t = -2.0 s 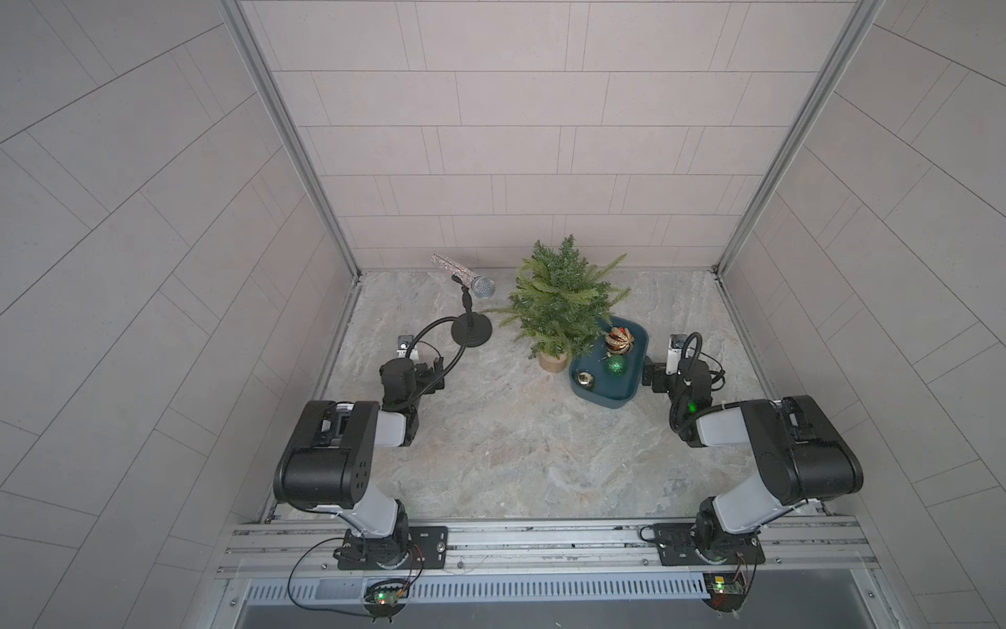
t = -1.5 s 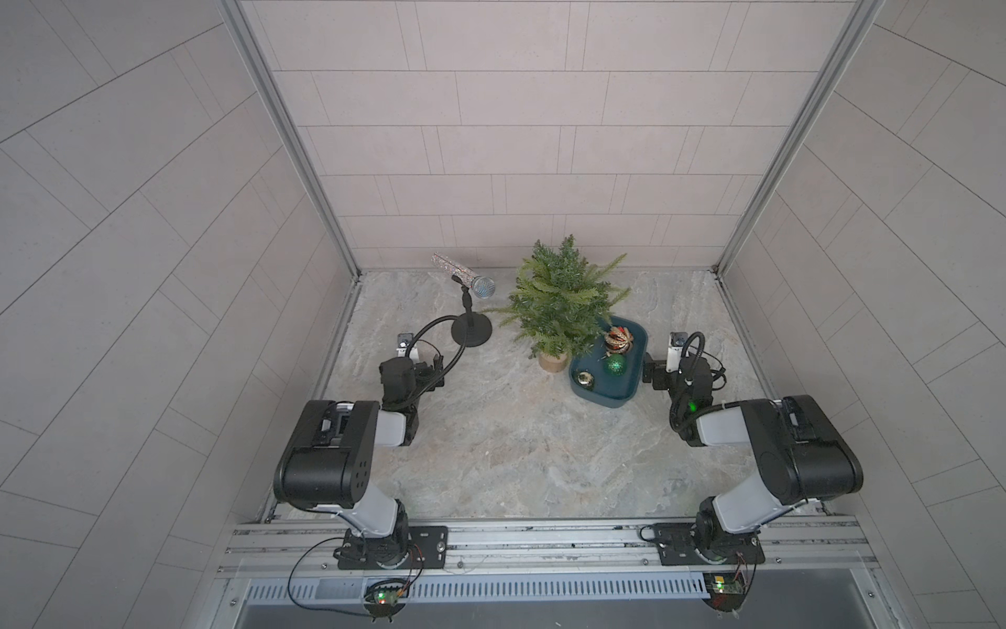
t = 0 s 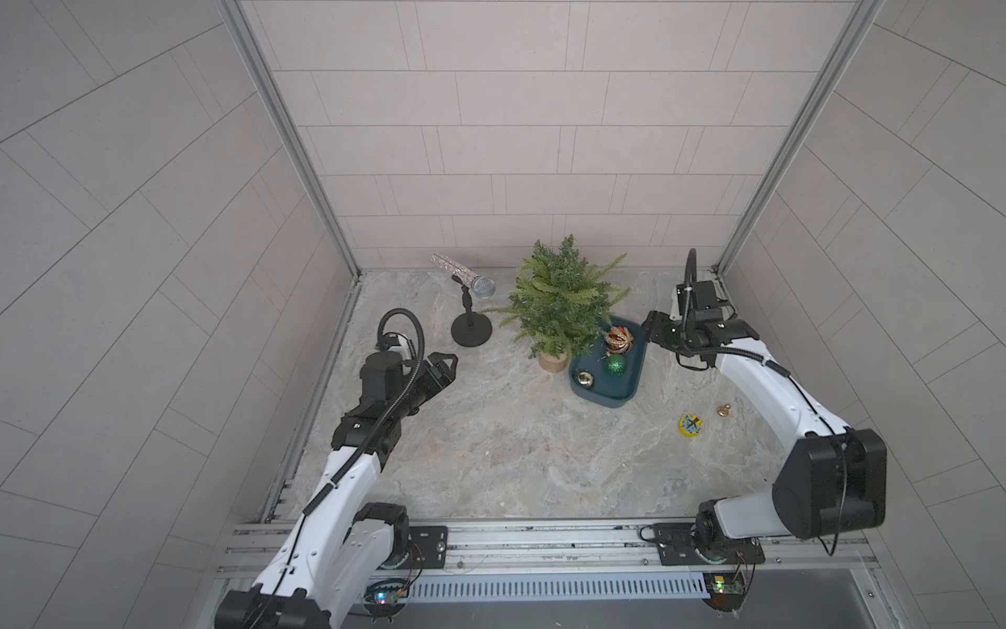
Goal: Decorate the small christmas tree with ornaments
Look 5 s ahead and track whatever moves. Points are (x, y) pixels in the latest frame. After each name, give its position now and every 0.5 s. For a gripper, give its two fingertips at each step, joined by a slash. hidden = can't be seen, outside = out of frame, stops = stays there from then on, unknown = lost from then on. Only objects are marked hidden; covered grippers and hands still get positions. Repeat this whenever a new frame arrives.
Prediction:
red and gold striped ornament: (618, 340) (618, 340) (618, 340) (616, 340) (611, 338) (615, 338) (633, 326) (658, 333) (654, 354) (627, 384) (626, 384)
left gripper: (453, 355)/(459, 362) (496, 378)/(502, 385) (509, 387)/(516, 393) (509, 388)/(514, 395) (509, 388)/(514, 395) (509, 390)/(514, 396) (508, 390)/(512, 396) (515, 376)/(521, 383) (541, 371)/(547, 378) (585, 374)/(591, 382) (600, 387)/(604, 396)
right gripper: (646, 318)/(641, 335) (624, 315)/(619, 332) (611, 316)/(607, 333) (607, 321)/(604, 338) (604, 326)/(602, 341) (607, 327)/(605, 343) (623, 314)/(619, 329) (645, 325)/(641, 337) (638, 347)/(633, 361) (615, 374)/(607, 395) (613, 374)/(605, 395)

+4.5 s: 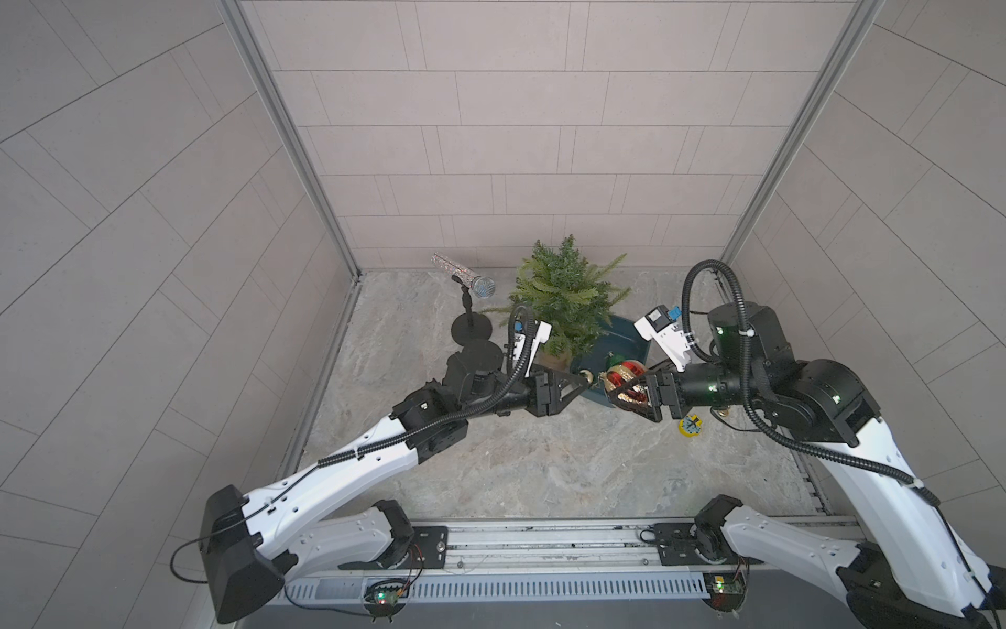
red and gold striped ornament: (627, 384) (626, 384) (624, 381) (624, 383) (626, 381) (632, 376) (618, 357) (623, 324) (623, 311) stops
left gripper: (585, 374)/(591, 382) (600, 387)/(604, 396) (600, 392)/(600, 409) (598, 387)/(598, 395) (594, 382)/(594, 387) (593, 381)/(593, 385) (593, 355)/(593, 360) (588, 327)/(588, 332) (592, 319)/(592, 324) (593, 313)/(593, 317) (590, 307)/(590, 312)
right gripper: (615, 374)/(607, 395) (613, 374)/(605, 395) (611, 373)/(604, 392) (611, 374)/(604, 393) (613, 371)/(606, 390) (618, 365)/(610, 382) (605, 346)/(597, 362) (610, 311)/(602, 324) (611, 299)/(603, 310) (611, 291)/(604, 302) (611, 291)/(604, 302)

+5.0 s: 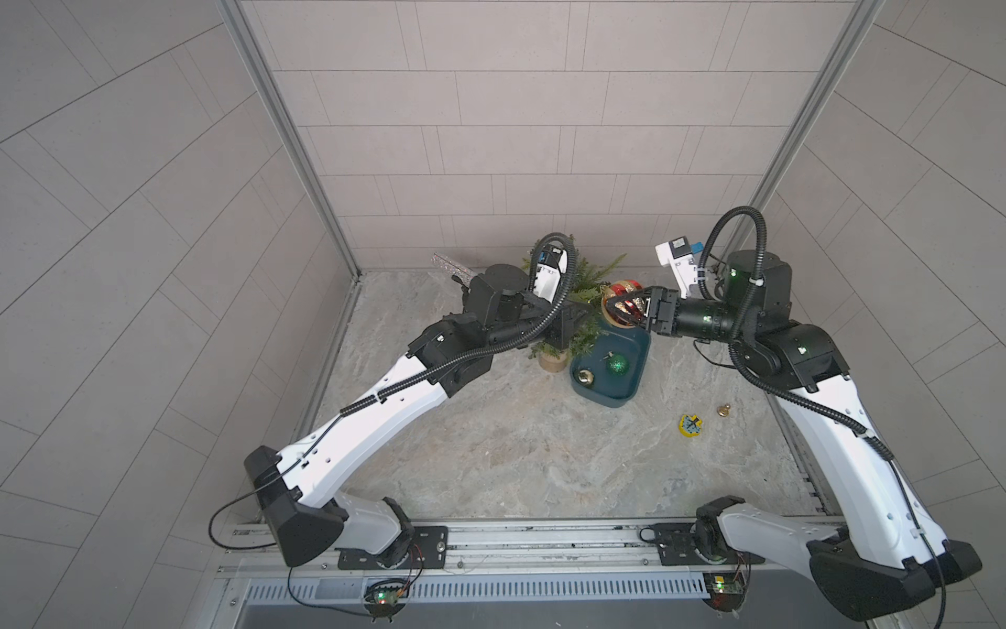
red and gold striped ornament: (624, 303) (621, 302) (619, 300) (618, 298) (619, 301) (621, 312) (619, 321) (617, 325) (584, 330) (582, 329) (591, 335)
left gripper: (589, 307)/(589, 311) (591, 303)/(591, 308) (585, 300)/(585, 305) (583, 297)/(583, 302) (583, 296)/(583, 300) (585, 296)/(585, 301) (589, 297)/(589, 302) (591, 297)/(591, 302) (591, 296)/(592, 304) (580, 304)/(583, 314) (568, 313)/(574, 324)
right gripper: (611, 291)/(604, 302) (608, 289)/(600, 300) (607, 288)/(600, 297) (606, 285)/(599, 294) (606, 287)/(600, 298) (608, 296)/(600, 307) (607, 304)/(600, 315) (607, 306)/(598, 317) (614, 314)/(605, 322) (626, 323)/(619, 332) (640, 333)/(632, 344)

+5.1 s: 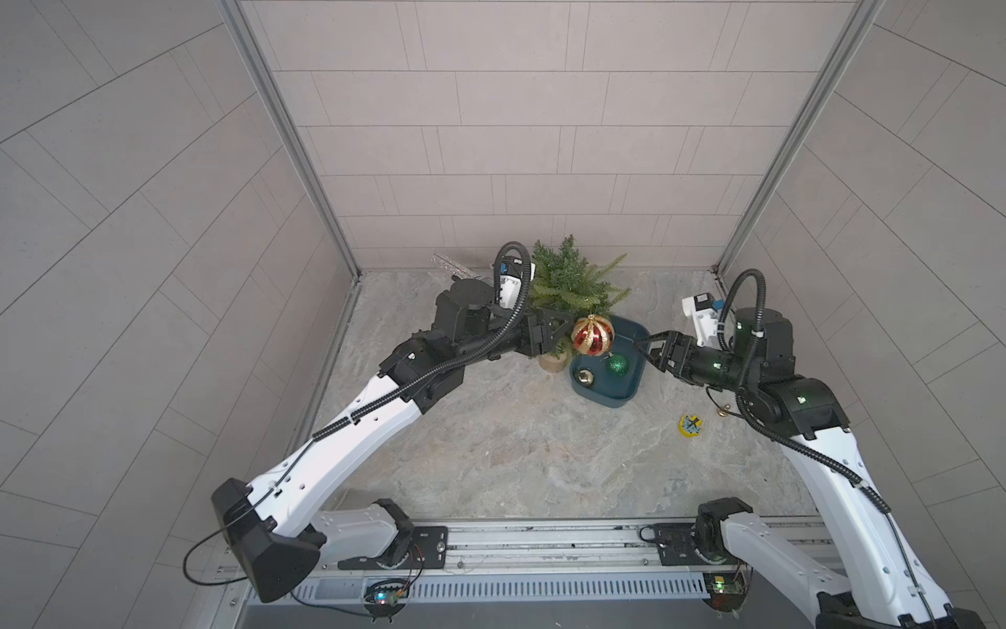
green glitter ornament: (616, 363) (616, 363) (616, 363) (616, 363) (616, 363) (616, 363) (615, 362) (620, 360) (633, 355) (647, 350) (645, 345)
left gripper: (566, 314)/(572, 326) (542, 344)/(548, 353) (522, 373)/(528, 380) (517, 386)/(522, 393) (517, 384)/(523, 392) (519, 385)/(524, 392) (519, 385)/(525, 392) (521, 383)/(525, 391) (524, 376)/(529, 384) (534, 359)/(539, 367) (545, 342)/(551, 350)
right gripper: (643, 335)/(635, 346) (647, 343)/(640, 355) (637, 348)/(631, 361) (623, 347)/(618, 362) (611, 350)/(610, 367) (604, 352)/(603, 368) (604, 352)/(603, 366) (610, 350)/(608, 365) (624, 345)/(620, 358) (638, 341)/(633, 353) (636, 335)/(630, 350)

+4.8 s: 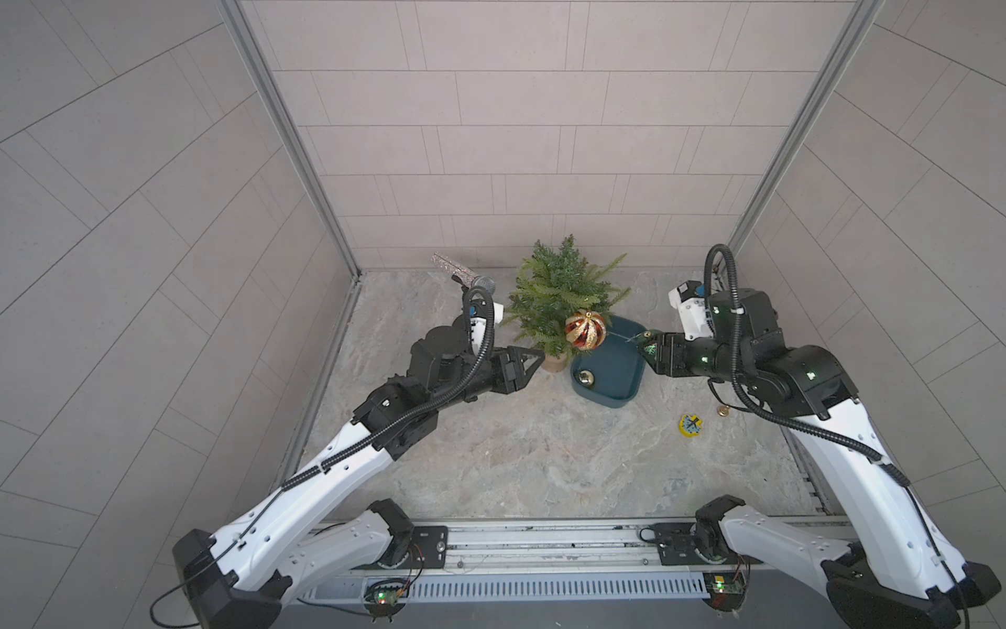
green glitter ornament: (654, 348) (637, 344) (632, 350) (630, 354) (627, 355) (626, 355) (624, 354) (621, 352) (597, 348) (572, 340) (571, 322)
left gripper: (541, 349)/(545, 357) (556, 338)/(562, 346) (588, 347)/(594, 355) (602, 352)/(608, 361) (600, 349)/(605, 357) (603, 352)/(606, 359) (605, 355)/(607, 360) (602, 355)/(602, 360) (566, 338)/(566, 343) (542, 324)/(542, 329) (538, 311)/(538, 316)
right gripper: (644, 338)/(640, 351) (629, 335)/(621, 351) (624, 342)/(616, 359) (622, 345)/(614, 362) (621, 346)/(613, 363) (619, 346)/(611, 363) (618, 346)/(610, 363) (615, 344)/(607, 362) (589, 338)/(583, 355) (564, 330)/(560, 348) (561, 312)/(557, 327)

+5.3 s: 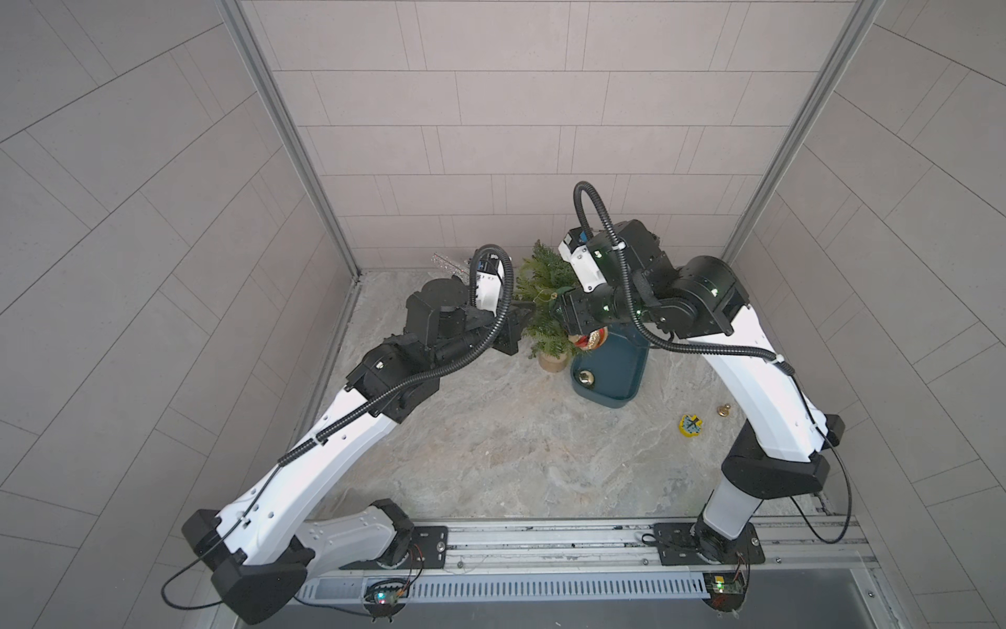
right gripper: (560, 300)/(555, 314) (558, 296)/(553, 310) (557, 292)/(552, 307) (558, 293)/(554, 307) (563, 294)/(558, 309) (564, 293)/(559, 308) (563, 293)/(558, 307) (563, 292)/(558, 307) (558, 298)/(553, 313) (552, 305)/(547, 321) (560, 321)/(555, 337)

